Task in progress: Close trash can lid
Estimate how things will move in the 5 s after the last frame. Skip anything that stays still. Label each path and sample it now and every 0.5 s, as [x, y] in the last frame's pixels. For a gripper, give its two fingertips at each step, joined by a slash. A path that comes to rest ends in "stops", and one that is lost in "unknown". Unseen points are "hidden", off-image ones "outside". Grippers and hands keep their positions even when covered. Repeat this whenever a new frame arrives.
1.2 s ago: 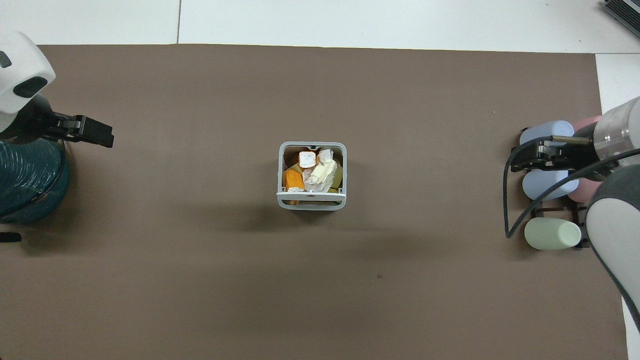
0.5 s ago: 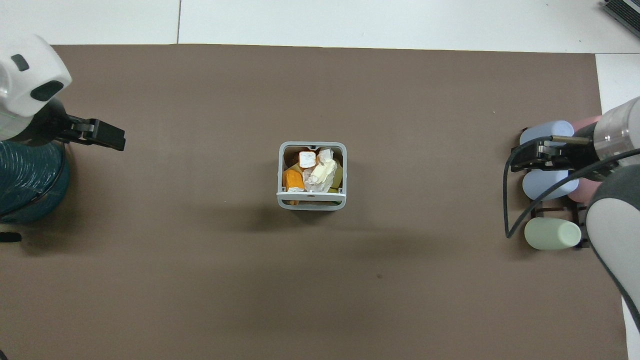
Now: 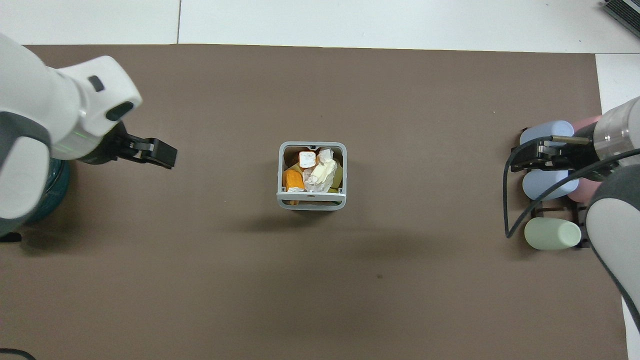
white trash can lid: [312, 198] [312, 198] [312, 194] [312, 178] stops
left gripper: [173, 163]/[176, 155] [306, 229]/[306, 219] [333, 206]/[333, 198] [333, 174]/[332, 166] [336, 164]/[335, 158] [336, 164]/[335, 157] [331, 162]/[330, 155] [249, 147]/[248, 136] [145, 135]/[144, 122] [107, 136]/[107, 127] [99, 138]/[100, 129]

